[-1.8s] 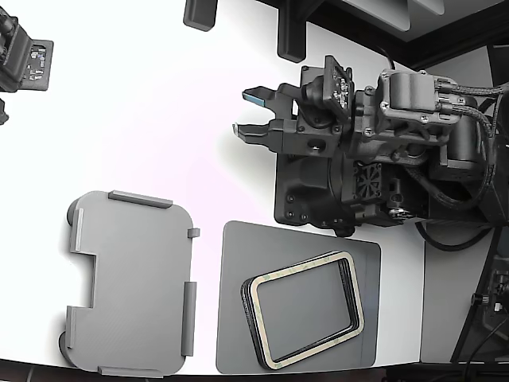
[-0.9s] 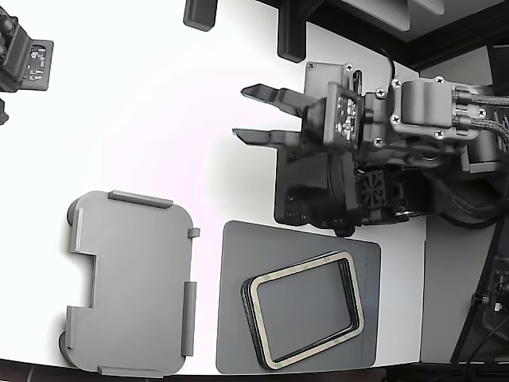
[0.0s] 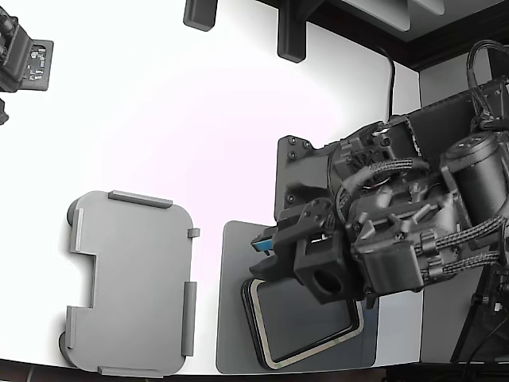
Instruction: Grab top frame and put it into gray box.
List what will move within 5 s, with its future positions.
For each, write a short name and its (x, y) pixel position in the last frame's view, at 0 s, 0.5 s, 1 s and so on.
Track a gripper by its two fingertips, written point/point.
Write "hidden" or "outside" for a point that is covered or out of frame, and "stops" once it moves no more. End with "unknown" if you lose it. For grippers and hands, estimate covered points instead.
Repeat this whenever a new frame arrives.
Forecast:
black robot gripper: (252, 244)/(250, 270) (282, 278)/(288, 314) (309, 310)/(317, 341) (324, 329)/(330, 353) (329, 329)/(334, 350) (335, 330)/(338, 348) (334, 333)/(337, 350) (334, 333)/(336, 348) (333, 333)/(335, 344) (331, 333)/(333, 342) (331, 342)/(332, 351)

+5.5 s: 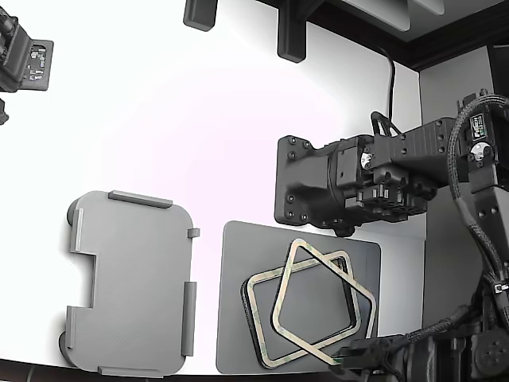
black rectangular frame with tan adhesive backing: (324, 308) (271, 313) (212, 318) (146, 284) (138, 285) stops
black robot gripper: (332, 357)/(330, 368) (276, 299)/(274, 311) (222, 243)/(219, 256) (192, 259)/(190, 262) (183, 260)/(182, 264) (182, 259)/(181, 263) (183, 257)/(181, 261) (182, 257)/(180, 261) stops

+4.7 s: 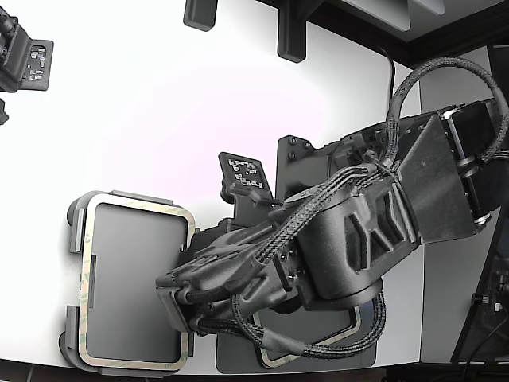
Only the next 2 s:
black robot gripper: (179, 259)/(177, 263) (177, 259)/(176, 263) (177, 260)/(176, 264) (174, 237)/(164, 232) (172, 204)/(161, 193)

